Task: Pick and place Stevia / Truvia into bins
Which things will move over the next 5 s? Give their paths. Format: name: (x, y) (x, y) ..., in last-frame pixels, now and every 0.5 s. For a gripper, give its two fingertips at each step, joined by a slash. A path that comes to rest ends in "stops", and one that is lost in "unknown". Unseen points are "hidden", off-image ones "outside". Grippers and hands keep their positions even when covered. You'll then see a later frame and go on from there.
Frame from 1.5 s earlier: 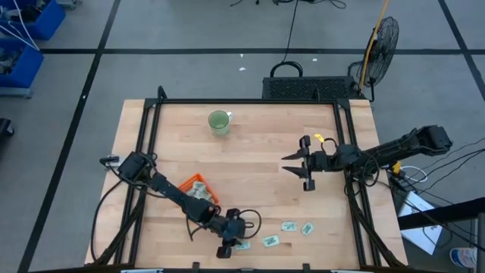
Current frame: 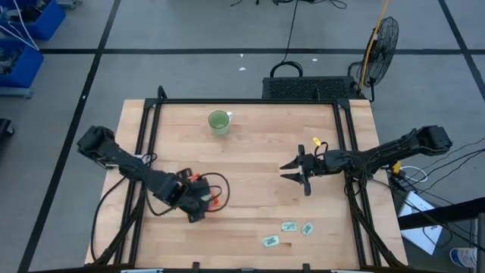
green sweetener packet: (307, 228) (307, 228) (307, 228) (307, 228) (307, 228) (307, 228) (307, 228) (306, 228) hidden (275, 170) (270, 168)
robot's left gripper: (202, 195)/(202, 196) (198, 194)/(198, 196) (203, 188)/(205, 195) (232, 193)/(233, 201) (235, 185)/(236, 192) (237, 176)/(238, 183) (237, 176)/(238, 183) (236, 176)/(237, 183) (236, 176)/(237, 183) (252, 171)/(254, 178) (266, 167)/(268, 173)
robot's right gripper: (280, 174)/(280, 168) (284, 181)/(283, 175) (284, 186)/(283, 180) (285, 208)/(282, 201) (316, 221)/(316, 215) (312, 227)/(313, 221) (311, 229)/(312, 223) (310, 226)/(311, 223) (301, 216)/(301, 216) (281, 167)/(281, 167) (268, 167)/(268, 167)

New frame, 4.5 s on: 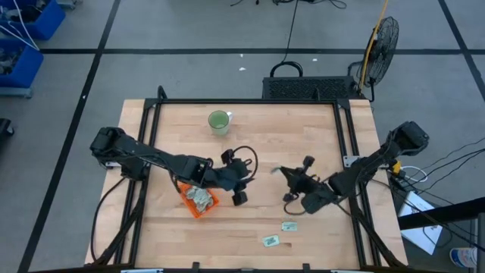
green sweetener packet: (275, 170) (270, 168) (265, 167) (263, 167) hidden hidden hidden hidden hidden hidden hidden
robot's left gripper: (252, 171)/(254, 178) (266, 167)/(268, 173) (264, 164)/(266, 171) (260, 165)/(262, 171) (260, 170)/(260, 171) (218, 188)/(219, 188) (197, 199)/(199, 202) (197, 195)/(201, 203) (202, 199)/(206, 206) stops
robot's right gripper: (281, 167)/(281, 167) (268, 167)/(268, 167) (269, 166)/(270, 165) (266, 170)/(266, 170) (266, 170)/(266, 169) (271, 177)/(274, 169) stops

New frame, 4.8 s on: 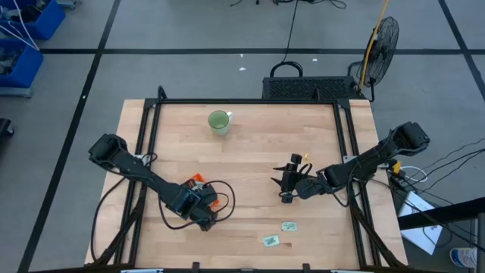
green sweetener packet: (289, 226) (289, 226) (289, 226) (289, 226) (289, 226) (289, 226) (289, 228) (281, 217) (271, 202) (268, 202) hidden
robot's left gripper: (204, 200)/(208, 208) (217, 199)/(221, 207) (246, 204)/(246, 215) (251, 224)/(249, 234) (252, 221)/(251, 231) (253, 219)/(252, 228) (253, 218)/(252, 228) (265, 205)/(266, 214) (268, 196)/(269, 205) (267, 194)/(269, 202) (265, 196)/(265, 196)
robot's right gripper: (271, 177)/(273, 169) (272, 177)/(273, 169) (266, 177)/(268, 168) (265, 178)/(267, 169) (293, 221)/(292, 213) (296, 230)/(294, 222) (293, 225)/(293, 221) (282, 212)/(282, 212) (272, 201)/(272, 201) (269, 199)/(269, 199) (268, 198)/(268, 194)

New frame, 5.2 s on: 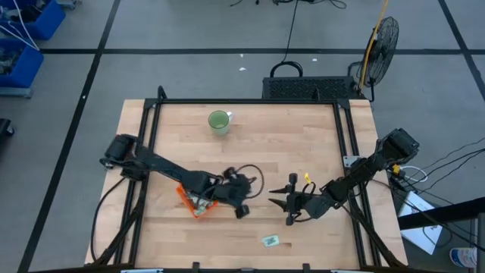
green sweetener packet: (271, 241) (271, 241) (271, 241) (271, 241) (271, 241) (271, 239) (266, 232) (254, 196) (249, 189) (248, 187) hidden
robot's left gripper: (253, 192)/(253, 192) (211, 191)/(211, 191) (205, 196)/(207, 197) (206, 189)/(211, 193) (220, 179)/(223, 182) (226, 182)/(230, 186) (228, 183)/(231, 187) (244, 187)/(246, 192) (247, 182)/(249, 186) (249, 185)/(249, 185) (231, 187)/(231, 187)
robot's right gripper: (269, 199)/(269, 193) (269, 205)/(269, 199) (270, 208)/(270, 200) (271, 225)/(269, 218) (273, 242)/(270, 235) (277, 237)/(276, 232) (272, 232)/(272, 232) (258, 195)/(258, 195) (253, 190)/(253, 190) (252, 187)/(252, 187) (255, 191)/(256, 184)

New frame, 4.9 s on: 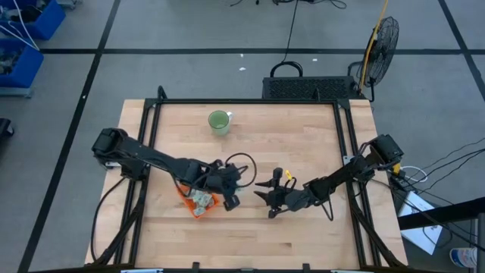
robot's left gripper: (239, 186)/(239, 186) (195, 191)/(196, 191) (196, 182)/(199, 187) (195, 161)/(199, 167) (174, 130)/(181, 134) (194, 151)/(198, 156) (195, 140)/(197, 147) (192, 142)/(194, 148) (194, 149)/(195, 155) stops
robot's right gripper: (254, 191)/(255, 184) (255, 191)/(256, 184) (254, 191)/(255, 184) (280, 176)/(282, 168) (309, 170)/(309, 162) (315, 188)/(312, 180) (317, 186)/(315, 178) (315, 188)/(313, 179) (311, 175)/(310, 167) (311, 184)/(308, 176) (310, 192)/(307, 185)

